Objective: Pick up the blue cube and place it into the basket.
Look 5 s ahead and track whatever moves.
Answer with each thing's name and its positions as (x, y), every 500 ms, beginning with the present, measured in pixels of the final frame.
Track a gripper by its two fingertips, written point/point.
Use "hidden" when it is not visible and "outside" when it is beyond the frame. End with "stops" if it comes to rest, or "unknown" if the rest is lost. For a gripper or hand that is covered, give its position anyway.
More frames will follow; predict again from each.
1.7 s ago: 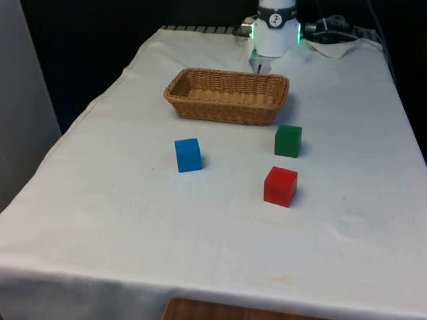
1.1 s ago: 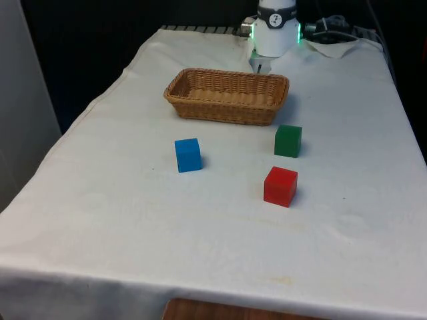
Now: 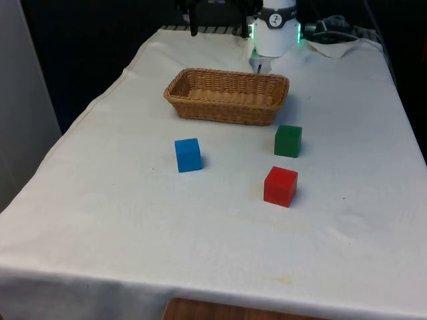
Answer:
black robot gripper: (194, 35)/(245, 37) (189, 55)/(239, 59) (183, 75)/(233, 80) (179, 93)/(229, 97) (180, 103)/(230, 106) (179, 111)/(229, 111) (174, 123)/(223, 121) (170, 135)/(217, 131) (166, 144)/(212, 140) (163, 152)/(208, 147) (163, 157)/(208, 151)

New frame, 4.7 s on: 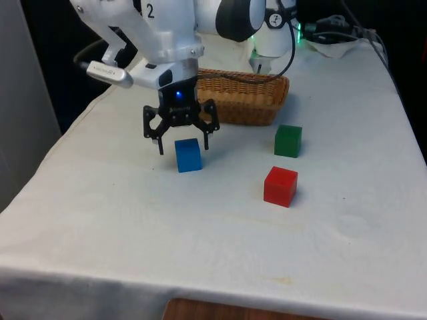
blue cube: (188, 155) (188, 155) (188, 155) (188, 155) (189, 154) (185, 136) (180, 114) (176, 89) (173, 77) (168, 75) (172, 69)
black robot gripper: (161, 155)/(207, 149) (164, 159)/(209, 152) (167, 162)/(211, 155) (170, 165)/(210, 158) (175, 166)/(205, 161) (172, 148)/(201, 143) (168, 126)/(197, 121) (164, 103)/(194, 97) (161, 91)/(191, 85) (155, 88)/(185, 84) (159, 82)/(188, 78)

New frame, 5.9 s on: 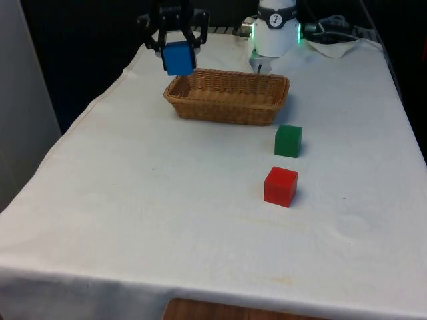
blue cube: (178, 59) (186, 52) (189, 47) (190, 44) (195, 39) (203, 36) (207, 38) (213, 47) (220, 62) (226, 76) (229, 86)
black robot gripper: (165, 71)/(195, 68) (173, 63)/(202, 61) (177, 58)/(205, 56) (178, 54)/(205, 52) (183, 48)/(209, 47) (191, 46)/(217, 44) (196, 48)/(221, 46) (202, 57)/(226, 55) (209, 71)/(233, 70) (215, 86)/(238, 85) (218, 95)/(241, 94)

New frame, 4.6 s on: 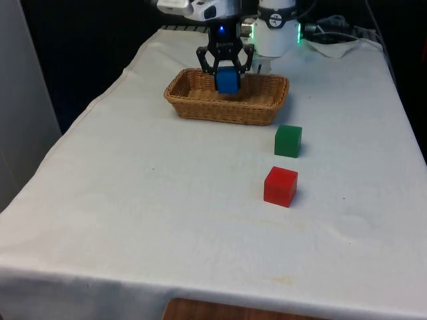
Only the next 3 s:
blue cube: (228, 80) (230, 89) stops
black robot gripper: (217, 90)/(240, 89) (218, 97)/(241, 96) (213, 94)/(247, 93) (211, 85)/(249, 84) (212, 75)/(250, 71) (209, 67)/(250, 62) (205, 60)/(248, 55)

